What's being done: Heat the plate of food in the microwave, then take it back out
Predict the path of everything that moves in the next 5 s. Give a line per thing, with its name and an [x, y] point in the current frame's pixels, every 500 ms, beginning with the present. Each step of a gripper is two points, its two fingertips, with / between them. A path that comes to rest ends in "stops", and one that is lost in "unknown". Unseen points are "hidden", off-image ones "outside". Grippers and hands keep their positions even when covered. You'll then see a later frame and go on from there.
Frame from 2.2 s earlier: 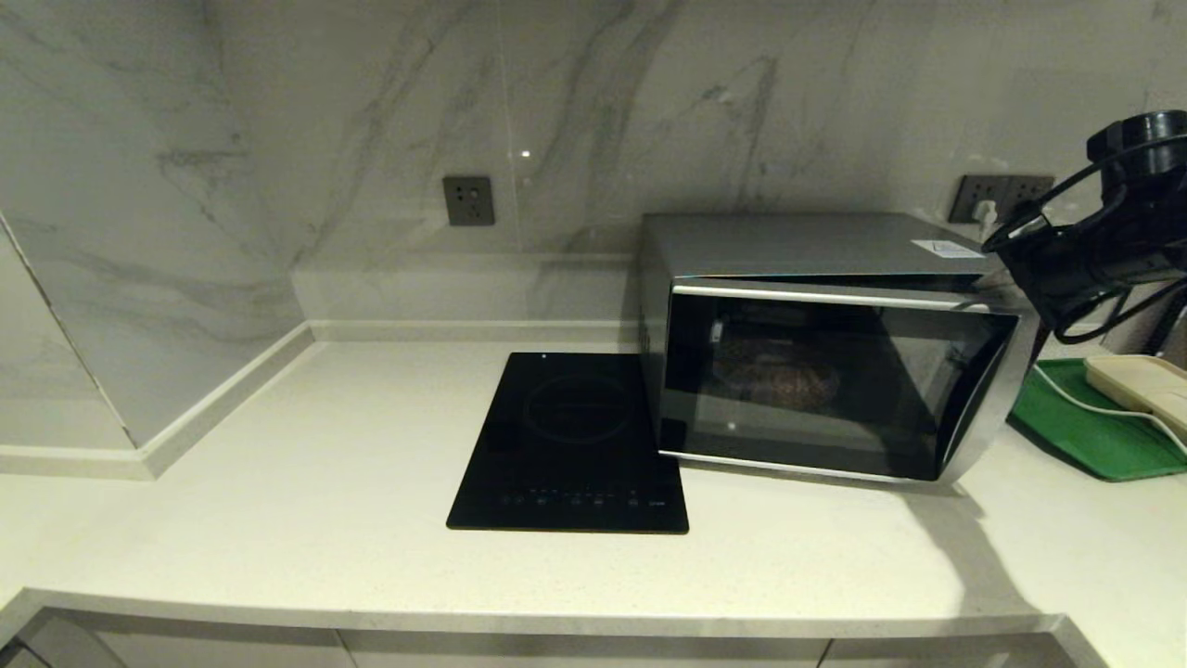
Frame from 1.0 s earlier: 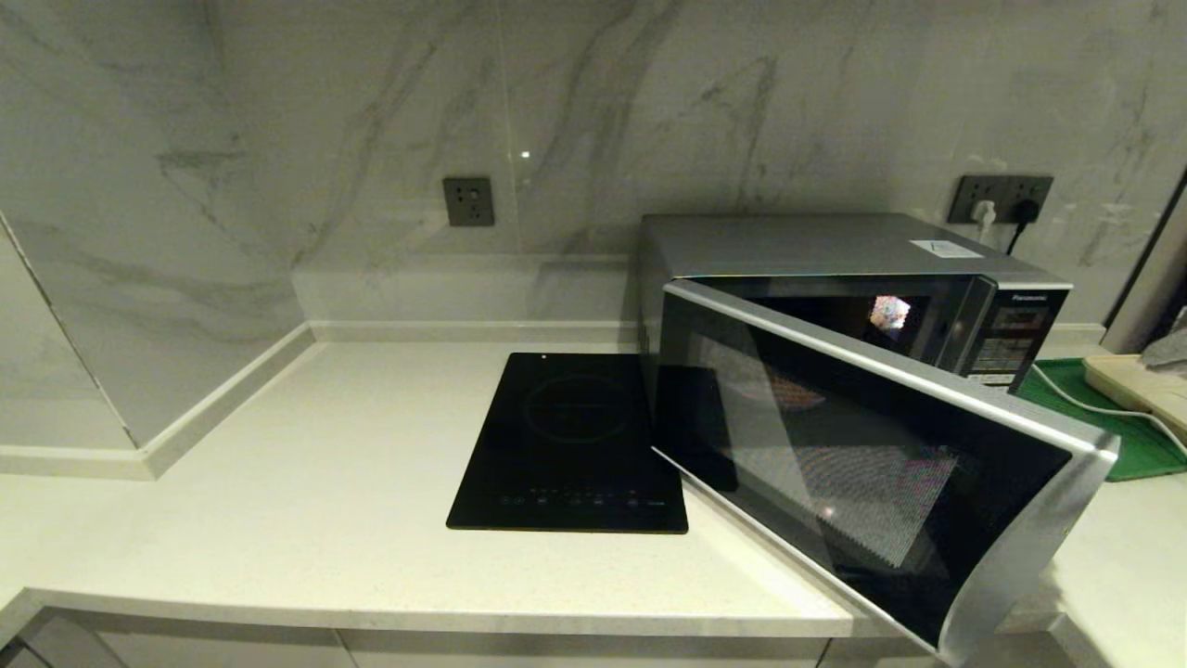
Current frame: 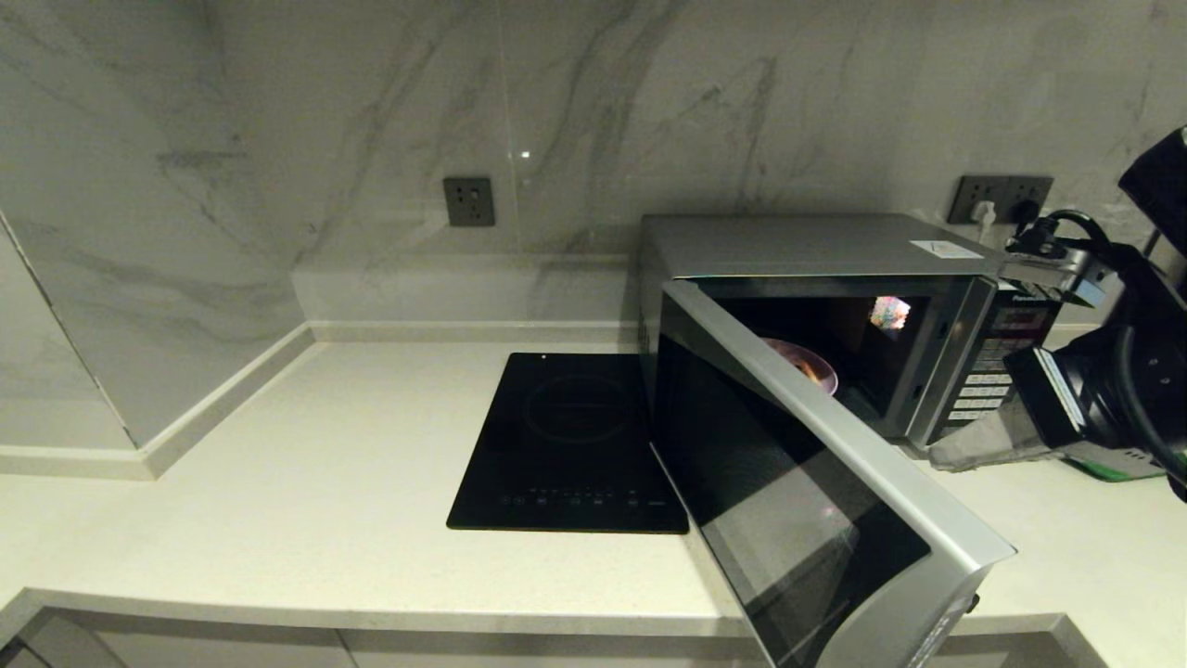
microwave door: [799, 494] [760, 501] [733, 505] [682, 505] stops
robot's right gripper: [939, 454]/[941, 454] [894, 505]/[896, 504] [846, 538]/[848, 537] [795, 565]/[797, 563] [779, 553]/[781, 552] [783, 539]/[786, 538] [928, 384]/[930, 386] [957, 360]/[1009, 406] [870, 363]/[930, 414] [820, 384]/[870, 439] [808, 387]/[856, 440]

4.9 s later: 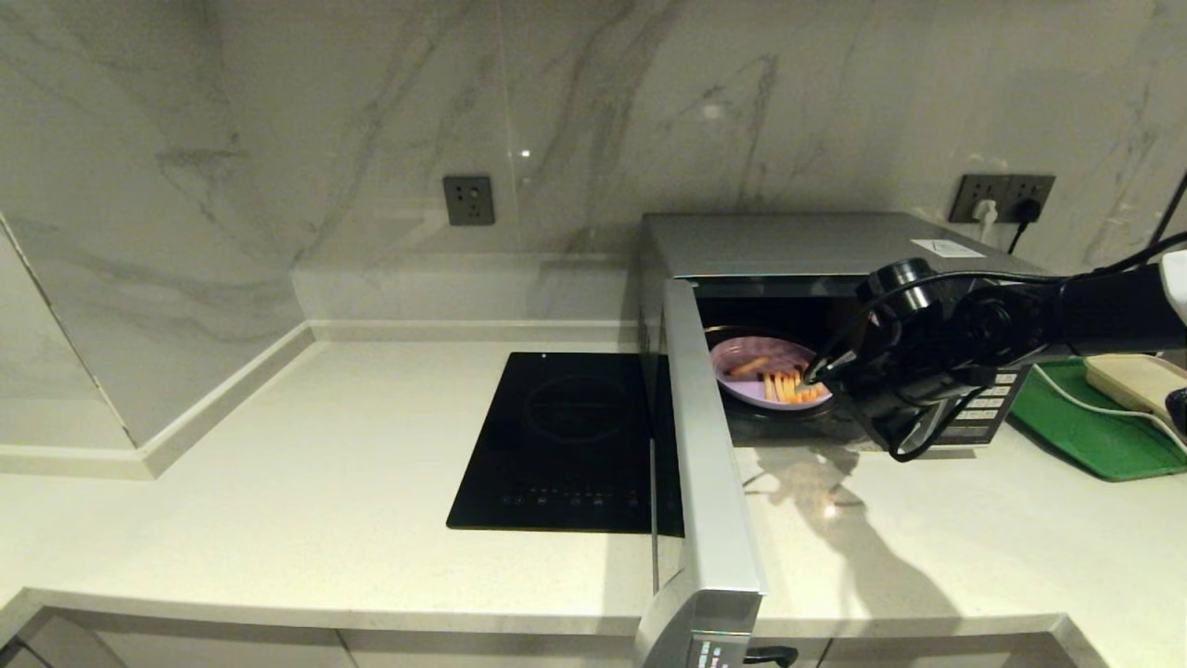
robot's right gripper: [809, 388]/[856, 440] [810, 383]/[856, 434] [811, 388]/[857, 437] [818, 379]/[868, 426] [814, 387]/[863, 433] [812, 389]/[862, 435] [811, 394]/[860, 439] [812, 395]/[861, 441] [823, 404]/[851, 430] [837, 416]/[838, 417] [837, 413]/[838, 415]

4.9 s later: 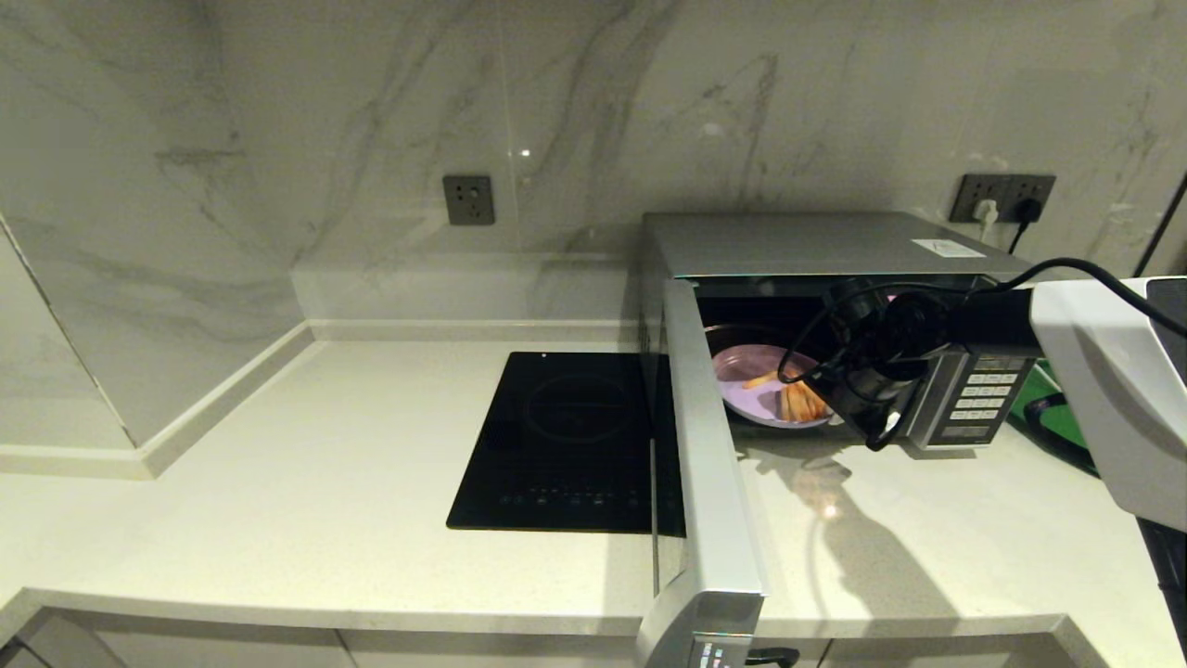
purple plate of fries: [777, 384] [774, 373] [791, 376] [826, 404] [903, 421] [1027, 458] [1067, 488] [1102, 519] [1137, 549] stops
robot's right gripper: [836, 416]/[838, 417] [834, 395]/[836, 397] [849, 392]/[850, 394] [899, 434]/[901, 436] [992, 462]/[994, 464] [1127, 509]/[1130, 512] outside outside outside outside outside

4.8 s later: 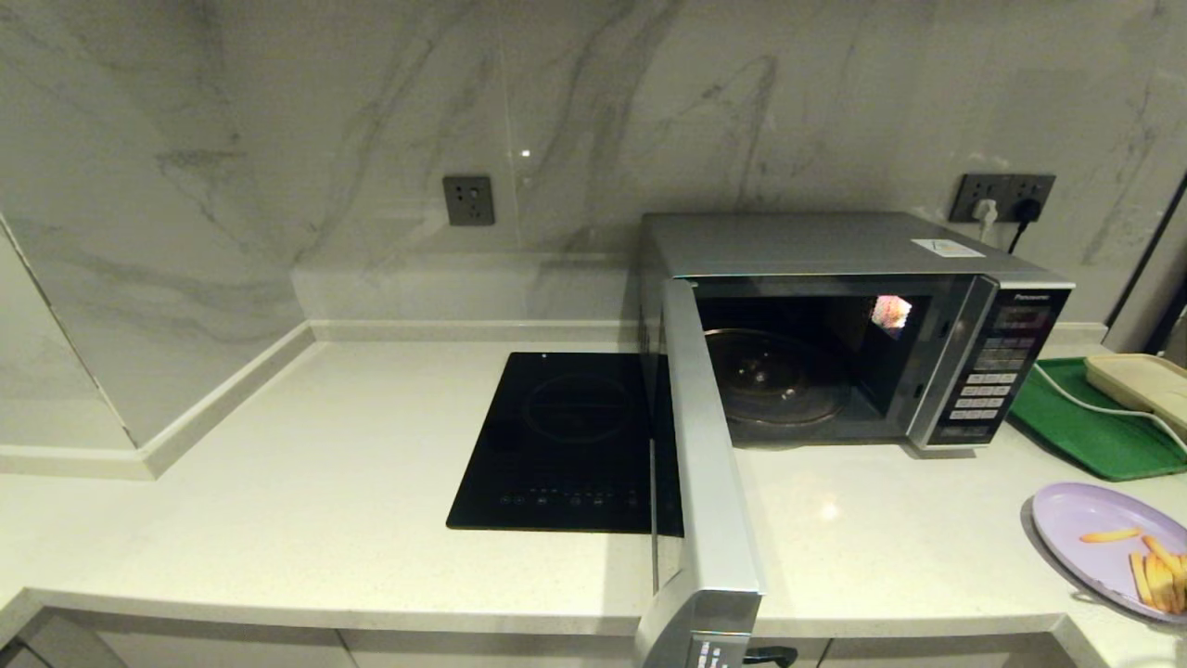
microwave door: [690, 505] [690, 505] [690, 505] [690, 505] [690, 505] [690, 505] [690, 505] [693, 505] [730, 503] [808, 487] [833, 437]
robot's right gripper: outside outside outside [1159, 483]/[1161, 485] [911, 401]/[914, 401] [742, 497]/[746, 495] [631, 580]/[635, 578] [636, 558]/[640, 556] [711, 499]/[714, 499] [864, 448]/[868, 448] [1043, 418]/[1047, 419]

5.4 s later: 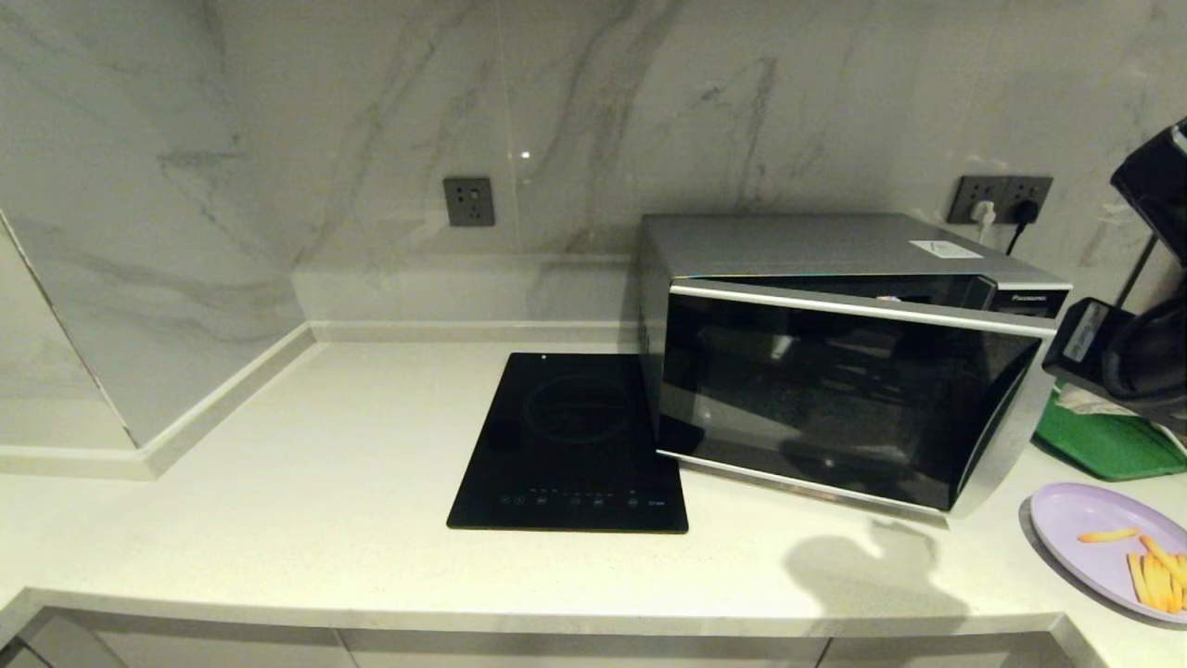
microwave door: [853, 397] [836, 376] [840, 380] [837, 377] [830, 373] stops
robot's right gripper: [1073, 395]/[1077, 396] [1013, 328]/[1015, 329] [1008, 320]/[1010, 321] [1009, 321]/[1011, 323] [978, 322]/[980, 324] [972, 311]/[973, 313] [972, 309]/[973, 311] [965, 302]/[966, 304] [983, 317]/[985, 318] [1058, 383]/[1060, 384] [1090, 441]/[1093, 442]

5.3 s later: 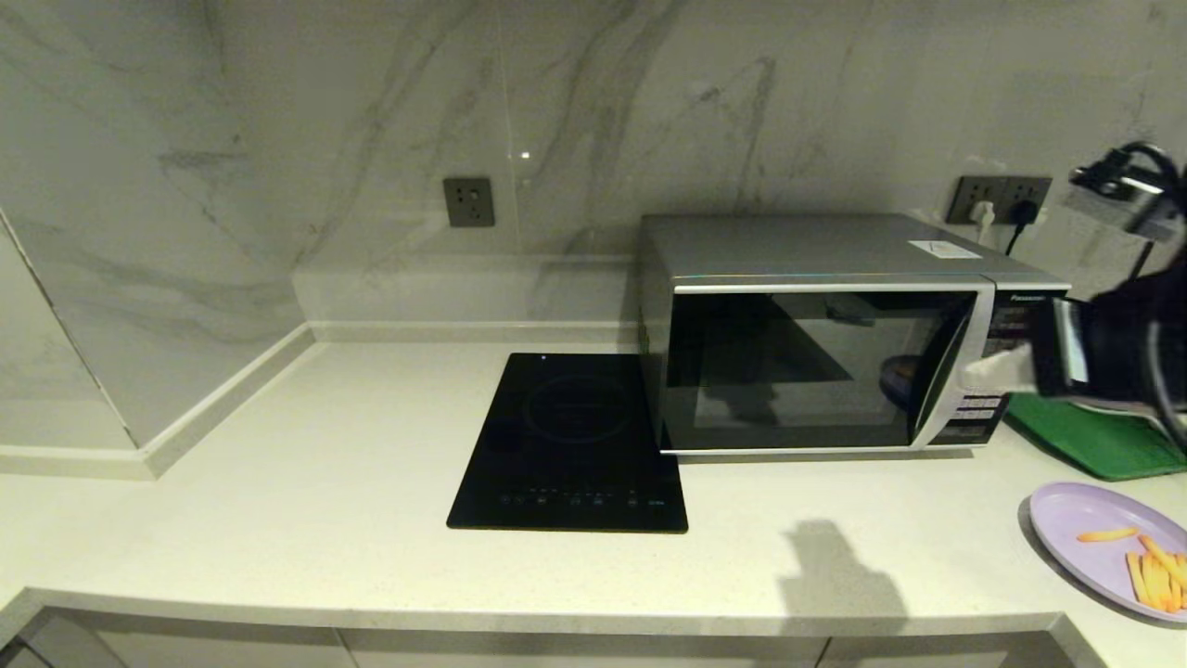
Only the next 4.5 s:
robot's right gripper: [963, 374]/[966, 375] [760, 329]/[763, 330] [714, 330]/[716, 330] [707, 307]/[709, 307] [707, 294]/[709, 295] [710, 295]/[711, 295] [822, 280]/[825, 280] [891, 84]/[894, 85] outside outside

